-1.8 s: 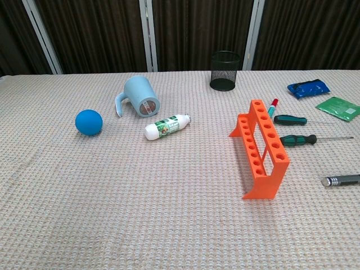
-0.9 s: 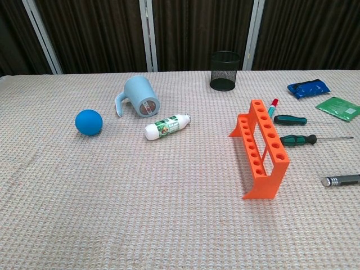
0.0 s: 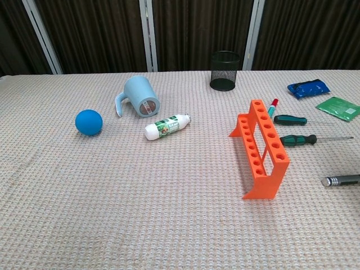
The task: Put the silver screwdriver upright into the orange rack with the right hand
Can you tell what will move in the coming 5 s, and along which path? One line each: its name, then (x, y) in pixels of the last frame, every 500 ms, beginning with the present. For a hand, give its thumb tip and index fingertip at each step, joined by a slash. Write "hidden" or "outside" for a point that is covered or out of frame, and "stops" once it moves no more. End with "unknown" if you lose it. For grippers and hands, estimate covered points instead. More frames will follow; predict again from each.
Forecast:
silver screwdriver: (344, 181) (344, 181) (344, 181) (344, 181) (345, 181) (345, 181) (336, 169) (325, 130) (318, 92) (314, 71) (306, 76)
right hand: outside outside (341, 178)/(322, 160) (340, 188)/(323, 172) (337, 191)/(323, 176) (335, 190)/(325, 177) (328, 181)/(321, 168) (323, 125)/(322, 109) (323, 72)/(324, 56) (325, 43)/(322, 28) (317, 47)/(312, 32)

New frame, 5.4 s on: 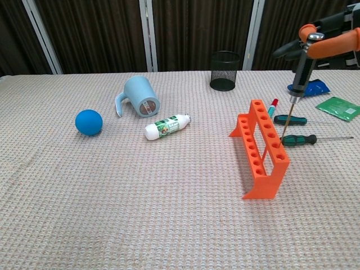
silver screwdriver: (300, 80) (298, 87) (289, 104) (282, 119) (281, 130) (280, 132) (278, 134) (278, 133) (282, 133) (285, 132) (283, 130)
right hand: (309, 52)/(305, 37) (305, 61)/(301, 47) (294, 83)/(292, 67) (285, 103)/(284, 86) (283, 114)/(282, 97) (281, 118)/(281, 101) (279, 119)/(279, 103) (279, 118)/(280, 103) (284, 117)/(286, 102) (293, 121)/(284, 103) (308, 114)/(283, 90)

